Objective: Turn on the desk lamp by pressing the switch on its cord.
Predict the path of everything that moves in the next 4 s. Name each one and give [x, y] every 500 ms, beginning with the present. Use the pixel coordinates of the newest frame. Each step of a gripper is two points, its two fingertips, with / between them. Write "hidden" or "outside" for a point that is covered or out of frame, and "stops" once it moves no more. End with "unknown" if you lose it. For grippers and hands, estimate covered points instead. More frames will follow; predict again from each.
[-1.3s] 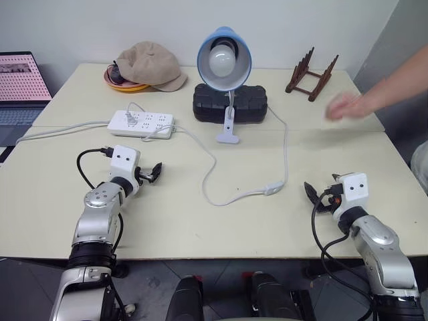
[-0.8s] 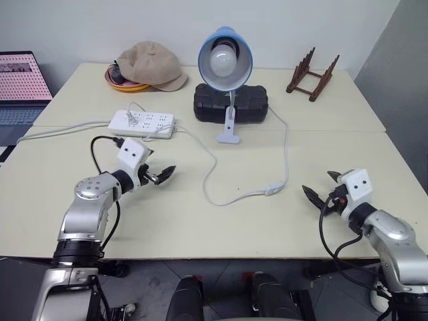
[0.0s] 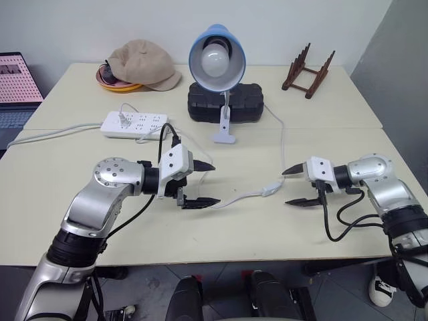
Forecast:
white inline cord switch: [272, 189] [272, 189] [268, 185] [255, 176] [248, 177] [246, 180] [247, 180] [247, 177] [255, 179]
left gripper: [221, 201]/[216, 169] [222, 206]/[216, 174] [224, 205]/[215, 175] [235, 204]/[225, 180] [244, 193]/[235, 176] [248, 183]/[240, 173] [248, 182]/[243, 177] [235, 192]/[231, 184] [215, 192]/[199, 167]
right gripper: [285, 203]/[282, 174] [277, 198]/[272, 180] [272, 190]/[271, 180] [260, 184]/[262, 176] [254, 187]/[257, 178] [251, 189]/[255, 180] [253, 191]/[256, 181] [252, 187]/[255, 179] [258, 184]/[260, 177]

